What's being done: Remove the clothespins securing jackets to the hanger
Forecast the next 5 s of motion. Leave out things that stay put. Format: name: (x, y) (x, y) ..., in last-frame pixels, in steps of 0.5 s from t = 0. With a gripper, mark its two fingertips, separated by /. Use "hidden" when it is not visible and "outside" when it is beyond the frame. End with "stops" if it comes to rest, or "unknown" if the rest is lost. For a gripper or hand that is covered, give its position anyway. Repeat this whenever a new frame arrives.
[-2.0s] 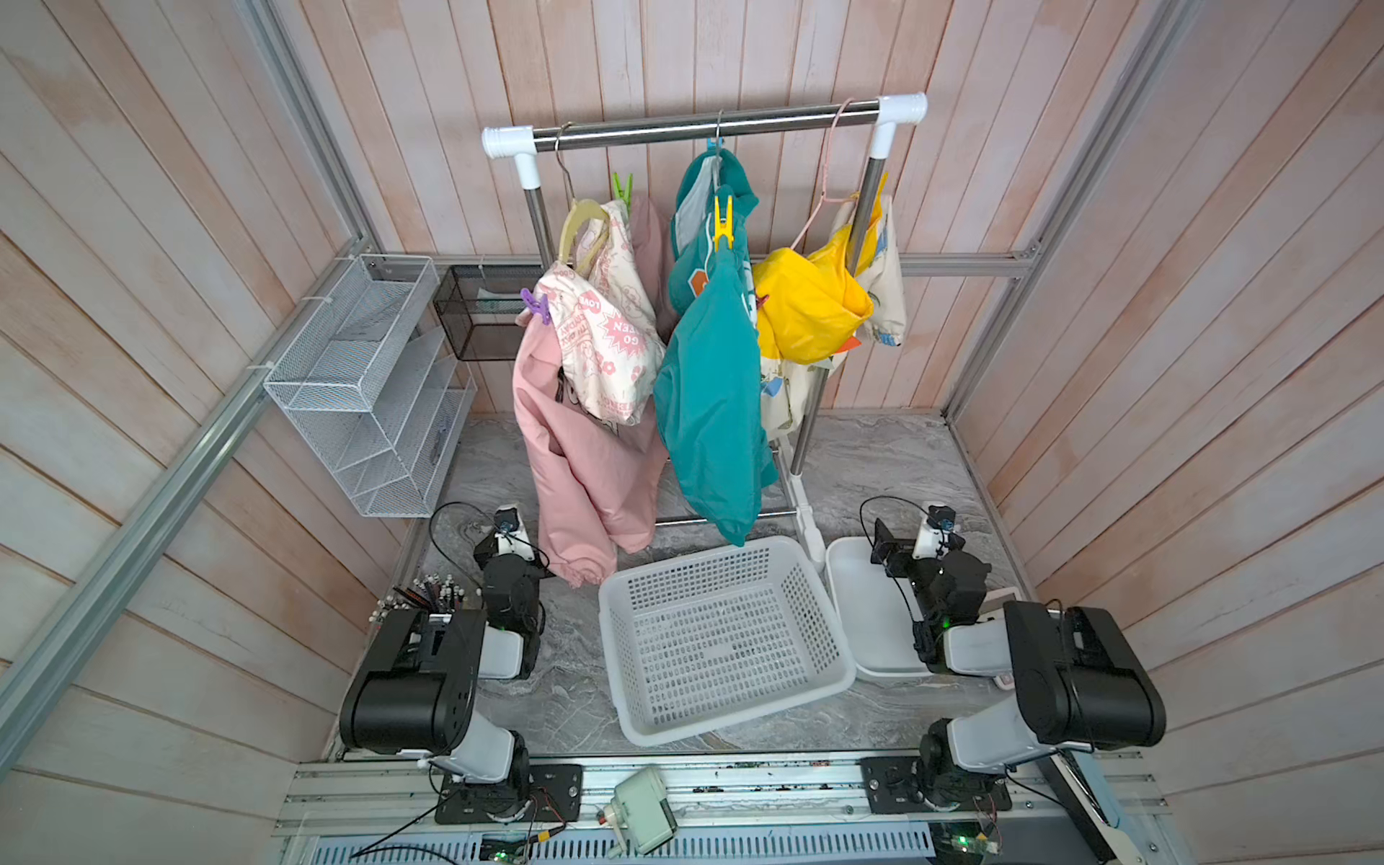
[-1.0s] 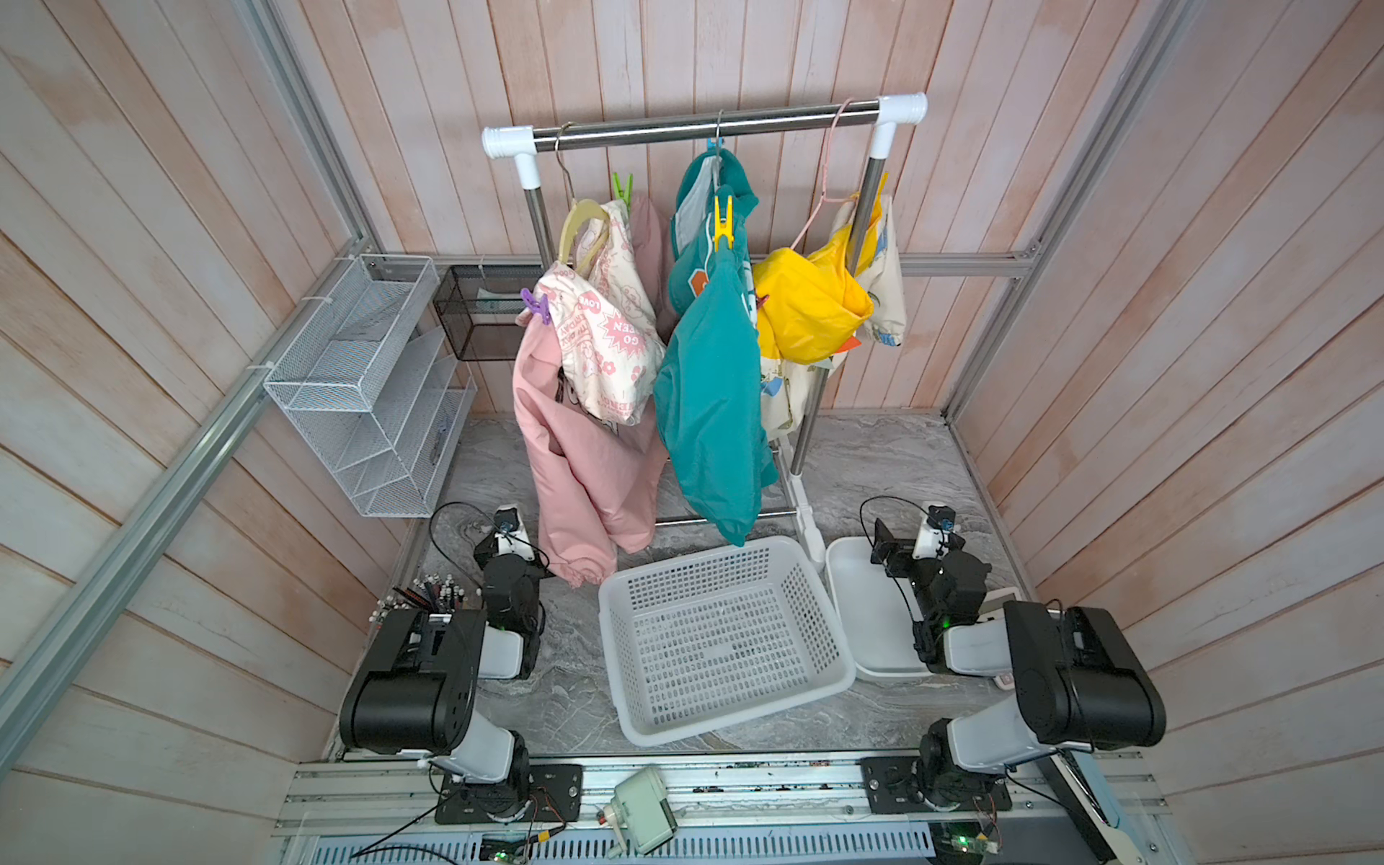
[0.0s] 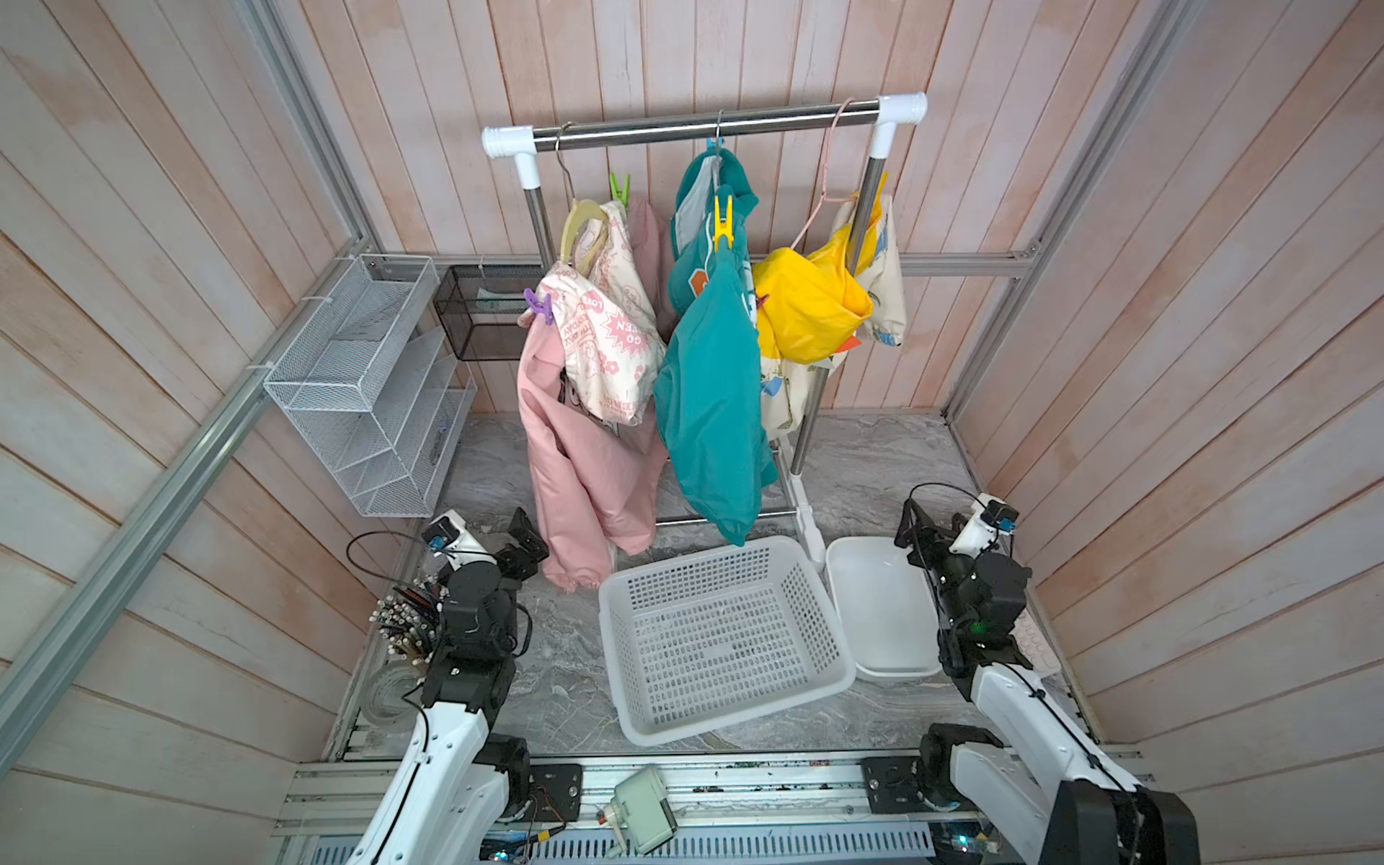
robot's left gripper: (470, 541)/(520, 512) (423, 511)/(478, 473) (456, 442)/(523, 420) (606, 351)/(701, 360) (674, 249)/(768, 265) (697, 260)/(780, 278) (759, 264)/(852, 297) (836, 281)/(923, 325) (748, 296)/(821, 317) (721, 314)/(793, 332) (693, 308)/(765, 322)
robot's right gripper: (910, 501)/(954, 515) (893, 489)/(924, 497) (868, 494)/(898, 500) (872, 494)/(905, 500) (868, 493)/(902, 499) (866, 492)/(901, 497) (863, 492)/(898, 497) (862, 494)/(898, 498) (856, 498)/(891, 500) stops

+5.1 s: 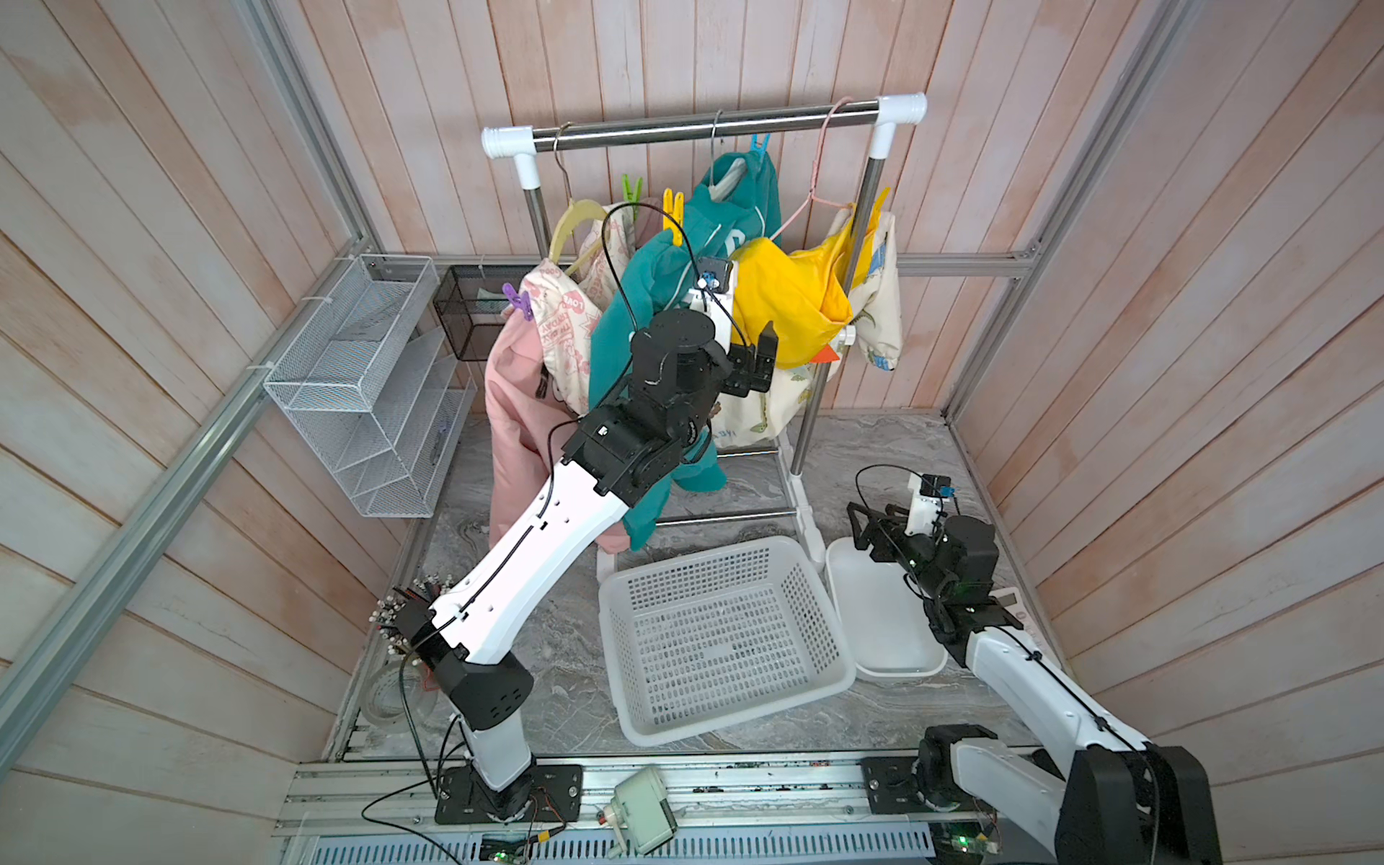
yellow-hooded printed jacket: (807, 320) (800, 328) (798, 336) (805, 331) (807, 333) (808, 335) (807, 323) (801, 309) (783, 334) (746, 395) (711, 446)
pink wire hanger: (811, 216) (812, 218) (814, 220) (815, 218) (816, 218) (817, 218) (812, 192) (806, 157) (790, 186) (753, 253) (717, 301)
yellow clothespin: (880, 201) (866, 196) (852, 190) (855, 188) (850, 188) (852, 188) (848, 164) (844, 131) (830, 149) (806, 210) (775, 256)
red clothespin: hidden (747, 298) (765, 307) (765, 305) (768, 305) (771, 305) (767, 291) (760, 279) (740, 314) (698, 374) (648, 414)
robot's left gripper: (695, 310)/(767, 325) (679, 311)/(754, 327) (694, 312)/(764, 329) (732, 314)/(773, 325) (766, 322)/(768, 323) (771, 325)/(773, 326) (764, 305)/(765, 305) (749, 293)/(751, 294) (732, 331)/(735, 332) (694, 394)/(696, 395) (645, 425)/(647, 426)

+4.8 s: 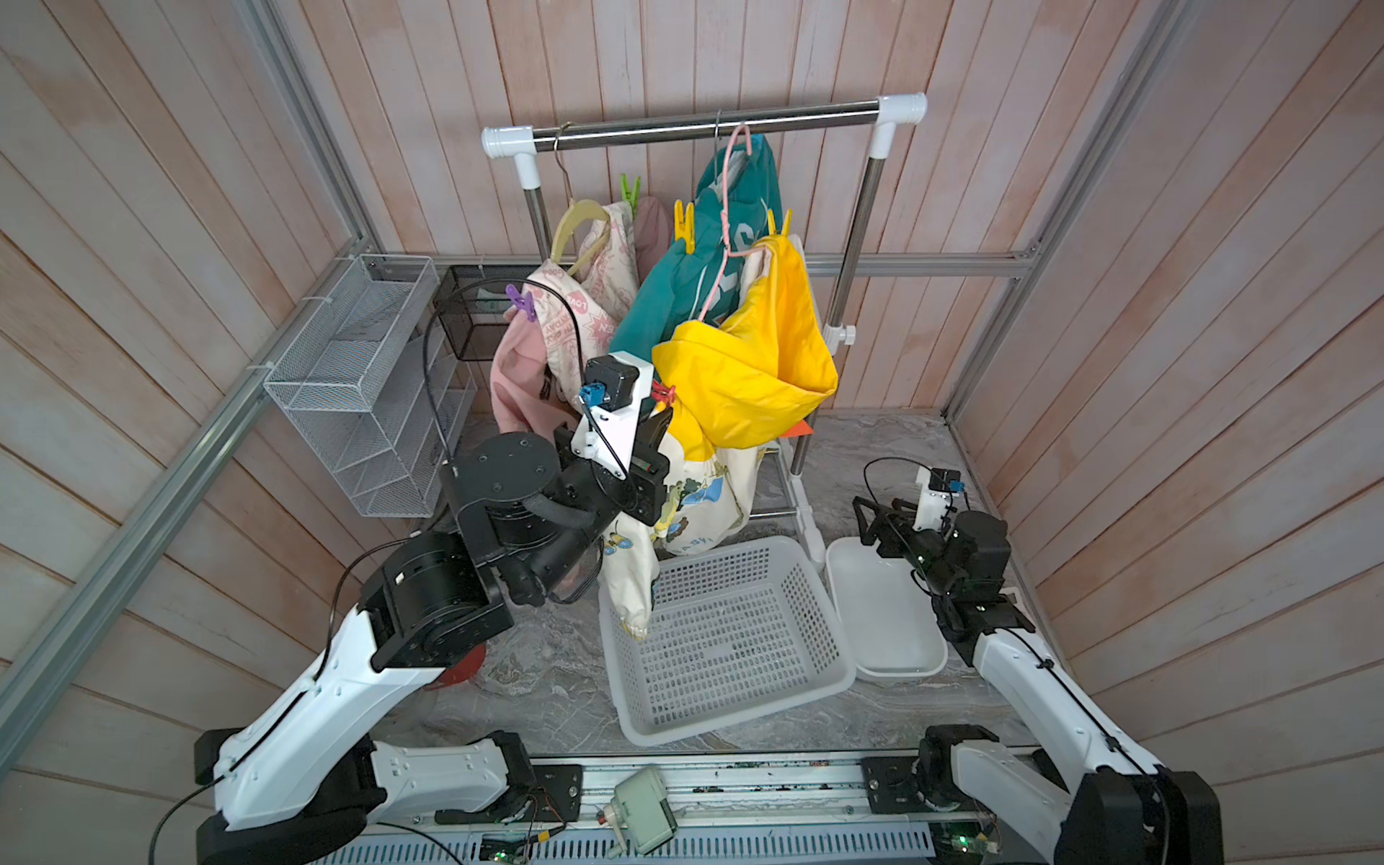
yellow-hooded printed jacket: (720, 420) (701, 476) (687, 534) (682, 561) (681, 571) (686, 564) (689, 567) (705, 582) (714, 578) (728, 576) (738, 579)
pink wire hanger: (724, 272) (709, 333) (706, 400) (709, 429) (713, 440) (714, 432) (721, 437) (737, 463) (743, 463) (754, 468) (767, 474)
yellow clothespin: (778, 225) (772, 292) (774, 365) (777, 403) (781, 419) (786, 404) (789, 416) (798, 443) stops
red clothespin: (662, 394) (631, 437) (619, 486) (619, 510) (622, 519) (621, 512) (638, 512) (666, 528) (679, 528) (695, 533) hidden
robot's left gripper: (668, 411)/(670, 412) (642, 459)/(643, 460) (634, 513)/(635, 514) (628, 540)/(629, 542) (630, 546)/(631, 547) (632, 538)/(633, 539) (641, 529)/(642, 530) (670, 548)/(672, 549) (684, 549)/(685, 550) (698, 549)/(699, 550) (707, 558)/(709, 559)
robot's right gripper: (857, 500)/(893, 502) (865, 497)/(905, 500) (873, 498)/(914, 501) (844, 506)/(882, 495) (807, 509)/(844, 485) (794, 507)/(801, 498) (772, 532)/(772, 532) (785, 570)/(786, 570) (791, 567)/(818, 553) (861, 503)/(884, 505) (866, 455)/(881, 468)

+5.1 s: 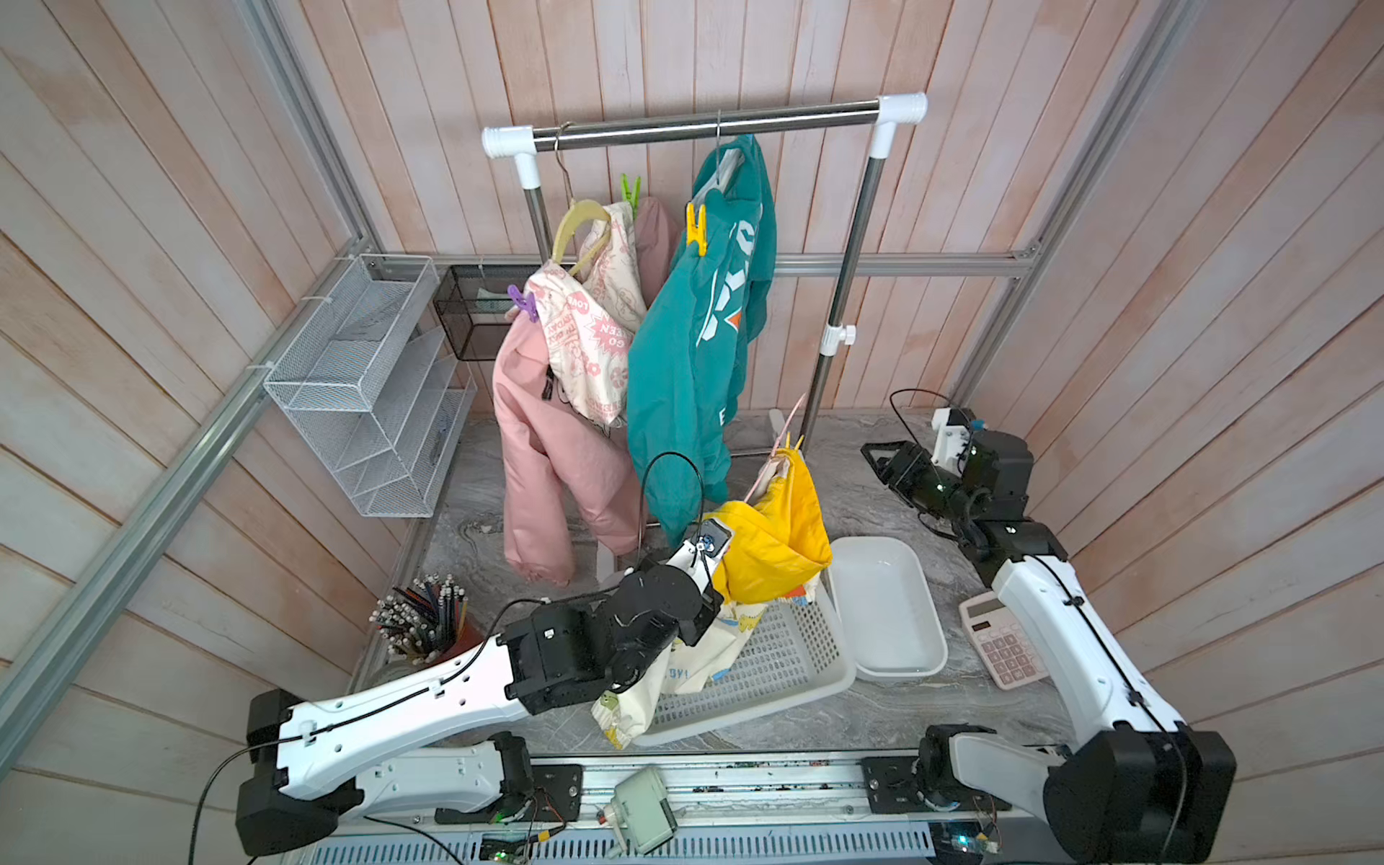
pink wire hanger: (770, 476) (791, 492) (808, 509) (815, 519) (818, 527) (823, 537) (827, 547) (828, 553) stops
yellow clothespin: (792, 443) (808, 454) (826, 470) (835, 476) (842, 479) (846, 484) (849, 490) (852, 494) stops
red clothespin: hidden (727, 575) (737, 584) (743, 593) (749, 600) (751, 608) (754, 615) stops
robot's left gripper: (707, 561)/(709, 562) (717, 573)/(718, 574) (732, 586)/(733, 588) (732, 591)/(734, 592) (734, 595)/(735, 596) (736, 601)/(736, 602) stops
robot's right gripper: (864, 448)/(878, 461) (835, 441)/(848, 453) (830, 453)/(844, 465) (845, 465)/(858, 478) (853, 464)/(865, 478) (846, 473)/(859, 488) (848, 473)/(863, 486) (846, 476)/(858, 487) (844, 479)/(855, 488) (842, 483)/(855, 493) (841, 494)/(852, 503)

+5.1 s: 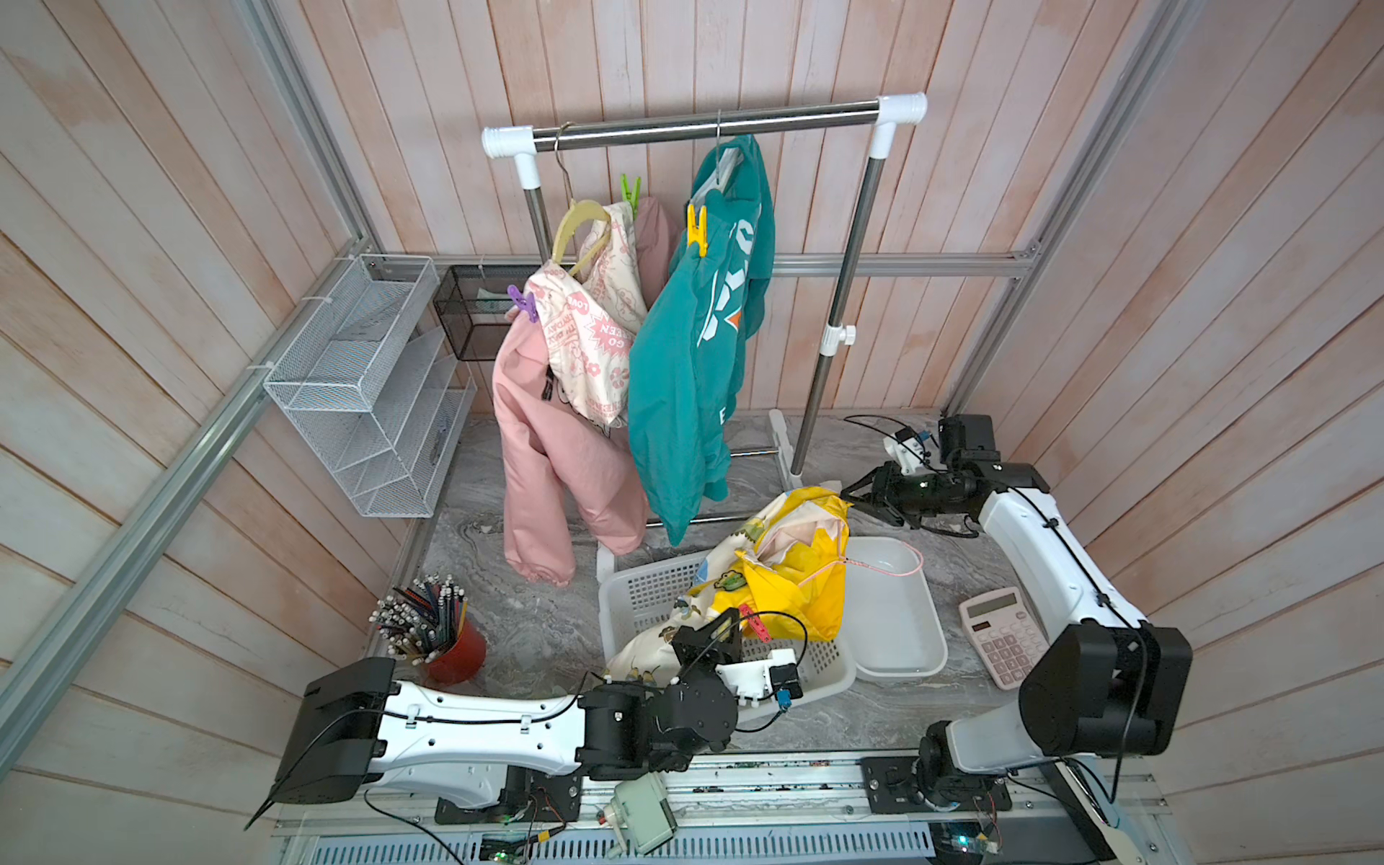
pink wire hanger: (824, 560) (824, 562) (824, 562) (822, 558) (817, 551) (806, 531) (794, 511) (786, 495) stops
yellow clothespin: (843, 502) (843, 500) (856, 500) (876, 532) (856, 599) hidden hidden hidden hidden hidden hidden
red clothespin: (752, 625) (752, 627) (750, 627) (746, 627) (746, 623) hidden hidden hidden hidden (729, 567) (729, 563)
robot's left gripper: (735, 612)/(736, 613) (734, 612)/(735, 614) (732, 614)/(733, 615) (727, 614)/(727, 616) (727, 612)/(727, 613) (726, 595)/(727, 597) (725, 581)/(727, 582) (723, 580)/(724, 582) (726, 582)/(727, 583) stops
robot's right gripper: (841, 495)/(851, 503) (843, 497)/(849, 502) (861, 493)/(865, 497) (881, 524)/(886, 527) (861, 580)/(881, 593) (882, 521)/(908, 530) (868, 500)/(891, 498) (820, 484)/(841, 471) (795, 476)/(813, 459) (789, 472)/(794, 465) (791, 468)/(792, 467)

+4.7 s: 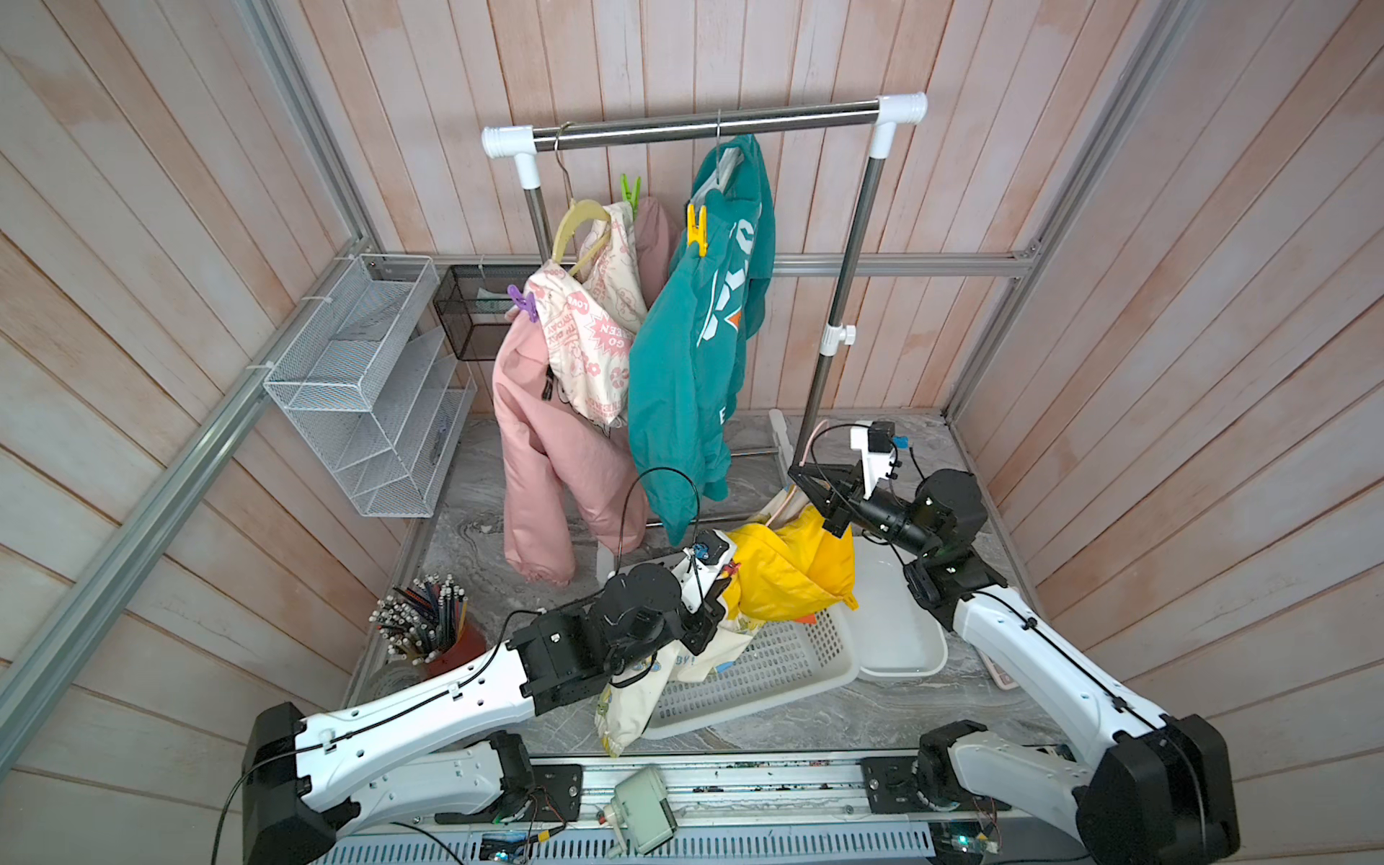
red clothespin: (729, 567) (729, 560) (726, 558) (725, 556) (752, 569) (816, 601) (880, 634) hidden hidden hidden (869, 655)
robot's left gripper: (727, 580)/(728, 581) (714, 558)/(748, 589) (711, 533)/(744, 558) (728, 535)/(744, 548) (735, 536)/(740, 540) (765, 524)/(768, 527) (885, 615)/(887, 618) (904, 637)/(907, 640) (891, 620)/(910, 648) (889, 624)/(918, 684) (815, 579)/(857, 645)

